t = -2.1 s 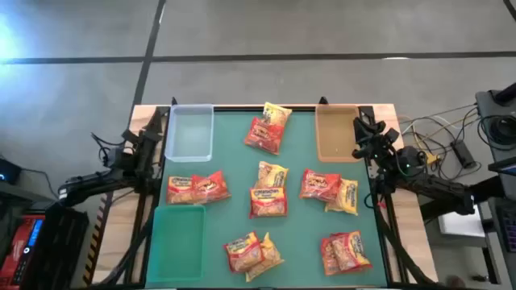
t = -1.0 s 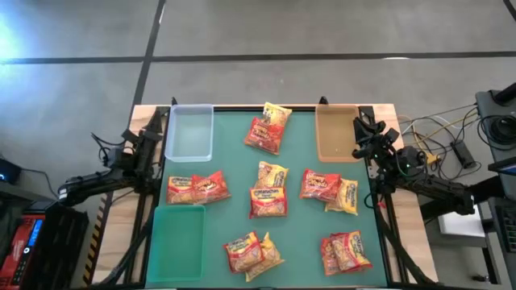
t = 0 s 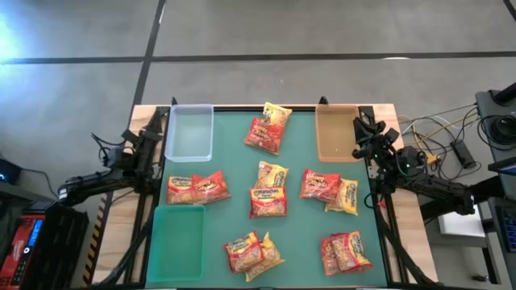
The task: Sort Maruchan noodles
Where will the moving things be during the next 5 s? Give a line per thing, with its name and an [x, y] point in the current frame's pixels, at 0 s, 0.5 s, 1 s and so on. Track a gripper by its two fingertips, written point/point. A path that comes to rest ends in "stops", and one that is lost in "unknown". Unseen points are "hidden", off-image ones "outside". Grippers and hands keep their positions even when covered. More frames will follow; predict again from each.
robot's right gripper: [349, 121]/[351, 119] [349, 121]/[351, 119] [350, 121]/[351, 119] [349, 121]/[351, 119] [349, 121]/[351, 119] [349, 121]/[351, 119] [349, 121]/[351, 119] [350, 121]/[351, 119] [344, 126]/[345, 124] [328, 153]/[328, 151] [329, 146]/[330, 145]

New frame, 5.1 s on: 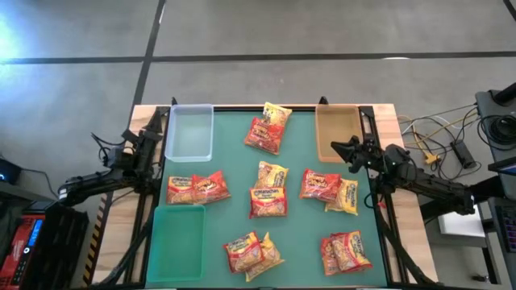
robot's left gripper: [158, 112]/[159, 111] [158, 112]/[159, 111] [158, 112]/[159, 111] [158, 112]/[159, 111] [161, 113]/[162, 112] [185, 129]/[184, 132] [197, 137]/[197, 141] [200, 138]/[200, 141] [201, 138]/[201, 141] [204, 139]/[203, 142] [220, 139]/[221, 142]
robot's right gripper: [330, 146]/[330, 145] [332, 142]/[332, 140] [330, 142]/[330, 140] [326, 146]/[327, 144] [326, 148]/[327, 146] [325, 152]/[326, 150] [325, 148]/[325, 147] [322, 150]/[322, 148] [321, 149]/[322, 148] [320, 151]/[321, 150] [313, 153]/[314, 151]

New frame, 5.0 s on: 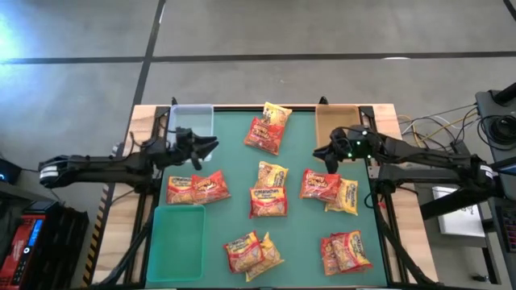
robot's left gripper: [218, 139]/[219, 142] [235, 143]/[238, 146] [247, 141]/[251, 144] [249, 139]/[253, 142] [247, 138]/[251, 141] [252, 142]/[255, 145] stops
robot's right gripper: [313, 153]/[314, 151] [305, 153]/[308, 149] [297, 148]/[301, 144] [286, 135]/[291, 131] [273, 125]/[278, 121] [274, 125]/[280, 121] [278, 133]/[283, 128] [279, 133]/[284, 128] [281, 129]/[286, 125] [280, 132]/[287, 124] [276, 138]/[282, 131]

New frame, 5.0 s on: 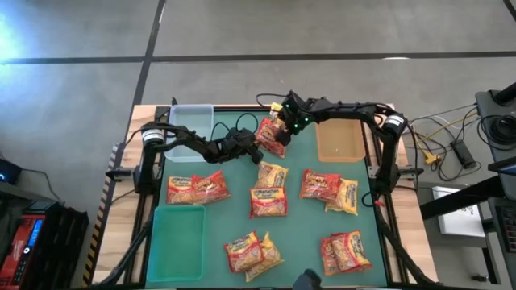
red noodle packet: [271, 138] [271, 138] [271, 139] [272, 139] [277, 135] [294, 122] [322, 106] [335, 112] [335, 115] stops
robot's left gripper: [254, 141]/[258, 145] [254, 141]/[258, 144] [255, 142]/[259, 145] [254, 141]/[257, 145] [244, 137]/[248, 141] [241, 136]/[245, 139] [241, 136]/[245, 139] [241, 136]/[245, 139] [240, 136]/[244, 139] [243, 136]/[247, 139] [253, 139]/[257, 143]
robot's right gripper: [276, 139]/[282, 132] [274, 142]/[280, 136] [276, 141]/[279, 137] [278, 140]/[278, 139] [282, 137]/[282, 137] [296, 126]/[296, 126] [328, 109]/[328, 109] [341, 114]/[341, 114] [341, 109]/[343, 105] [323, 108]/[327, 105] [292, 122]/[294, 118]

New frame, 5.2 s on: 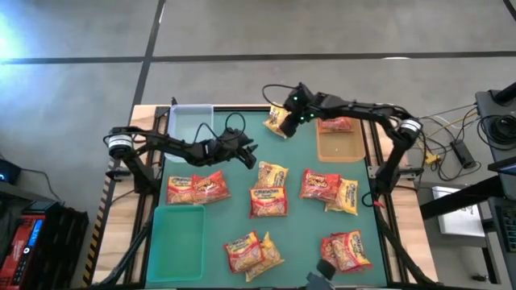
yellow noodle packet: [281, 120] [281, 120] [283, 143] [281, 147] stops
robot's left gripper: [254, 141]/[258, 144] [258, 141]/[261, 145] [259, 144]/[262, 148] [260, 144]/[265, 151] [259, 140]/[265, 146] [258, 138]/[265, 143] [263, 144]/[269, 148] [274, 143]/[280, 147] [273, 146]/[279, 150] stops
robot's right gripper: [285, 120]/[287, 116] [282, 123]/[284, 119] [288, 149]/[289, 144] [286, 152]/[287, 147] [287, 154]/[289, 151] [288, 156]/[289, 153] [286, 155]/[288, 152] [287, 154]/[288, 150] [283, 150]/[284, 146] [282, 149]/[283, 145] [287, 154]/[288, 151]

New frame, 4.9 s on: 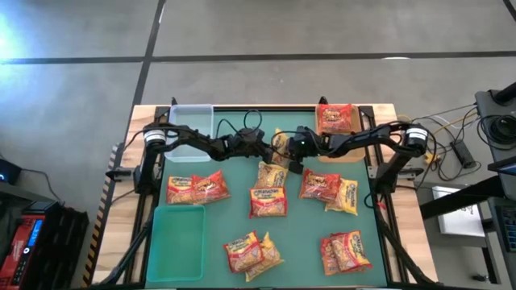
yellow noodle packet: [281, 148] [281, 143] [264, 135] [235, 126] [206, 117] [189, 112] [187, 114] [189, 117] stops
robot's left gripper: [276, 148]/[277, 148] [276, 143]/[276, 143] [264, 124]/[264, 124] [220, 113]/[220, 113] [195, 112]/[195, 112] [196, 115]/[196, 115] [183, 109]/[184, 110] [176, 102]/[181, 105] [215, 109]/[219, 112] [247, 150]/[249, 155] [250, 182]/[251, 187]
robot's right gripper: [284, 152]/[285, 149] [288, 156]/[288, 152] [288, 155]/[289, 151] [288, 155]/[289, 151] [288, 155]/[289, 151] [288, 155]/[289, 151] [288, 155]/[289, 151] [288, 155]/[289, 151] [286, 160]/[287, 157] [285, 182]/[285, 178] [287, 199]/[287, 195]

